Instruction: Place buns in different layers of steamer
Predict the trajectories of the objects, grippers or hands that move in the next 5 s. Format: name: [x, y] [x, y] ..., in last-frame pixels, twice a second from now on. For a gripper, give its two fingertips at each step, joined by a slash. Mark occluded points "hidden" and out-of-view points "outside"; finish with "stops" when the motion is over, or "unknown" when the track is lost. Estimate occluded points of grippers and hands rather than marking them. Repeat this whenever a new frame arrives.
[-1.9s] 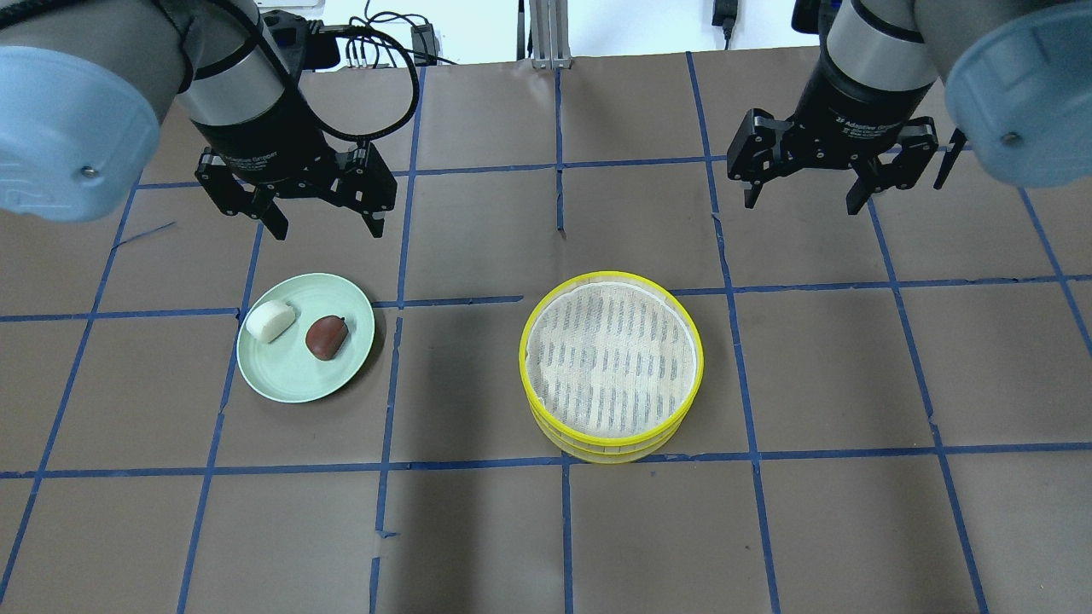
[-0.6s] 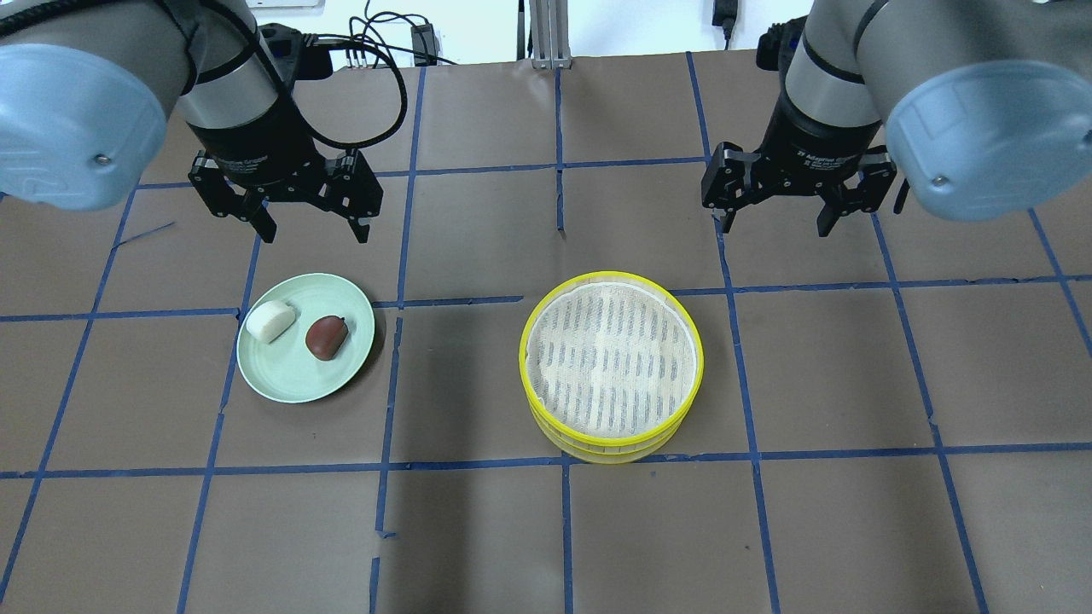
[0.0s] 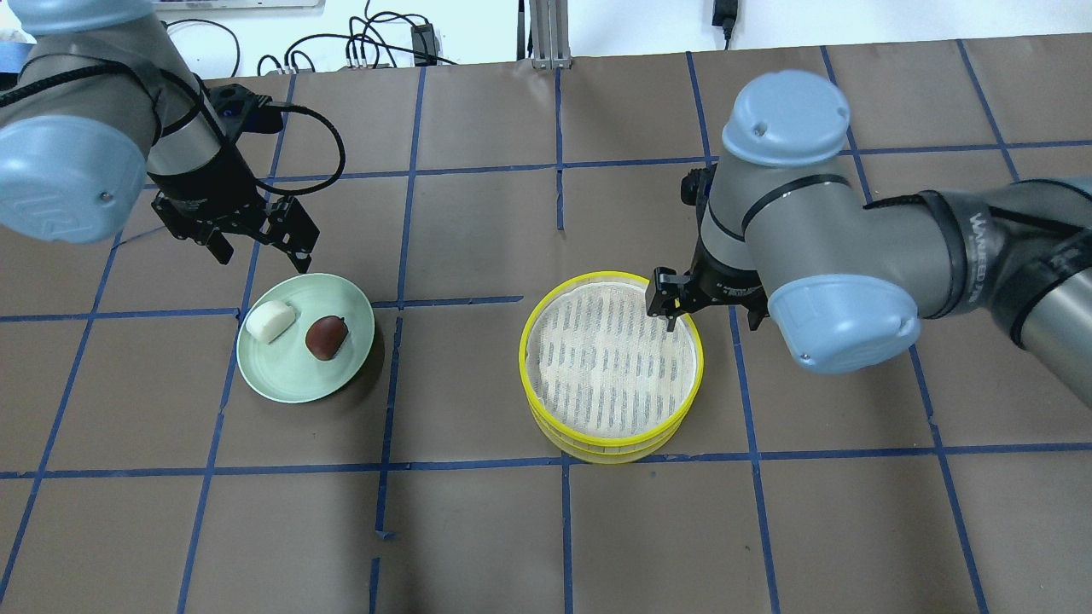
white bun: [270, 321] [270, 321] [270, 321] [270, 321] [270, 321] [270, 321] [271, 321] [270, 319] [300, 295] [426, 303] [537, 334]
yellow-rimmed steamer tray: [611, 360] [611, 360] [611, 360] [625, 348] [643, 332] [662, 318] [667, 317] [667, 317] [672, 316] [729, 316] [810, 321]
robot's left gripper: [233, 260]/[305, 268] [230, 271]/[289, 280] [237, 282]/[289, 290] [239, 301]/[289, 310] [244, 309]/[292, 319] [239, 313]/[286, 326] [249, 319]/[279, 328] [261, 320]/[264, 321] [267, 294]/[270, 295] [416, 294]/[419, 295] [552, 330]/[556, 330]
robot's right gripper: [674, 321]/[749, 321] [672, 350]/[737, 350] [687, 356]/[724, 356] [711, 348]/[716, 348] [730, 320]/[736, 320] [758, 307]/[764, 306] [761, 307]/[768, 306] [762, 307]/[768, 306] [763, 305]/[770, 305] [814, 296]/[821, 295] [924, 291]/[931, 290]

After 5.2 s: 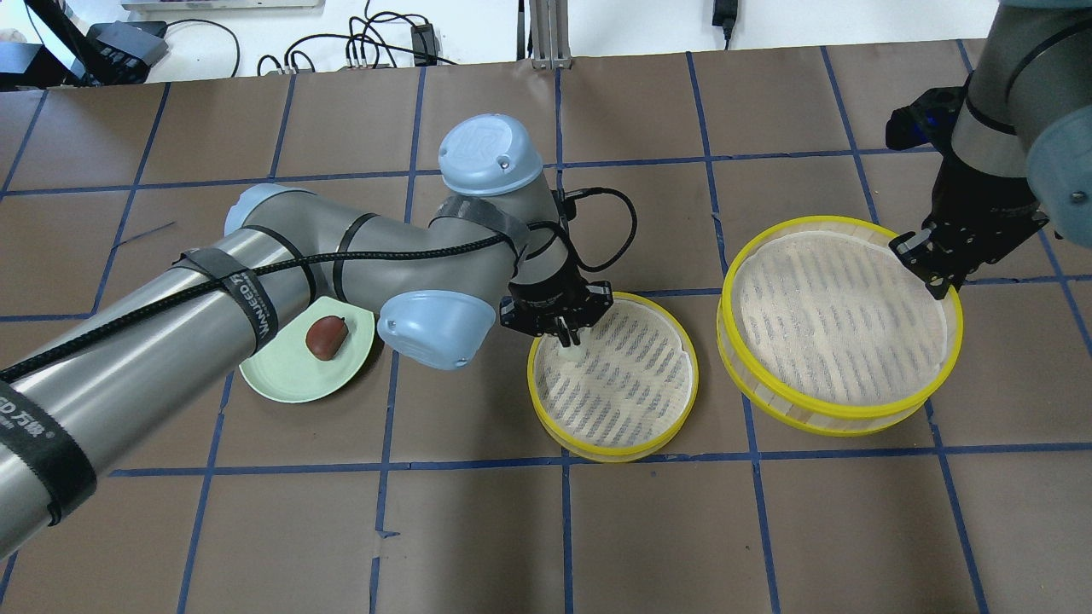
white bun: [572, 346] [594, 380] [594, 380] hidden hidden hidden hidden hidden hidden hidden hidden
brown bun: [326, 336] [326, 336] [326, 336] [326, 336] [326, 336] [326, 336] [324, 333] [317, 320] [310, 305] [315, 286] [362, 286]
yellow-rimmed steamer tray: [840, 324] [818, 330] [710, 324] [648, 335] [622, 352] [617, 356] [613, 353] [615, 358] stops
robot's left gripper: [569, 340]/[575, 339] [546, 332]/[601, 322] [435, 280]/[503, 278] [326, 263]/[389, 271] [295, 283]/[352, 292] [298, 314]/[351, 323] [310, 335]/[355, 343] [324, 333]/[337, 336] [310, 300]/[316, 302] [306, 283]/[313, 283] [358, 280]/[366, 281]
robot's right gripper: [937, 291]/[944, 290] [924, 301]/[931, 299] [807, 310]/[814, 309] [731, 329]/[737, 329] [712, 355]/[718, 355] [705, 357]/[711, 357] [701, 355]/[706, 355] [701, 361]/[707, 361] [704, 368]/[710, 368] [680, 346]/[735, 349] [728, 291]/[809, 289]

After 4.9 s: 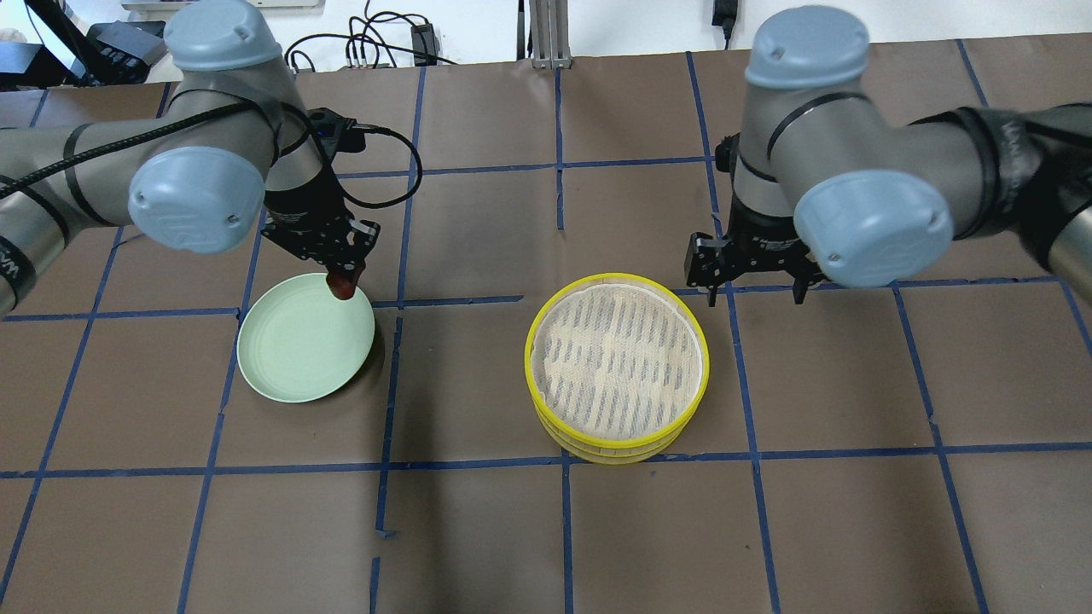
brown bun: [341, 280] [439, 307] [497, 320] [554, 333] [611, 348] [645, 362] stops
robot's left gripper: [340, 277]/[348, 278] [446, 306]/[453, 306] [541, 334]/[548, 334] [588, 342]/[596, 341] [576, 341]/[624, 332] [507, 315]/[580, 305] [361, 251]/[444, 247] [246, 217]/[334, 211] [217, 224]/[308, 218] [231, 235]/[321, 226] [234, 237]/[324, 229]
robot's right gripper: [711, 302]/[790, 300] [782, 250]/[873, 244] [804, 214]/[905, 208] [783, 220]/[884, 215] stops

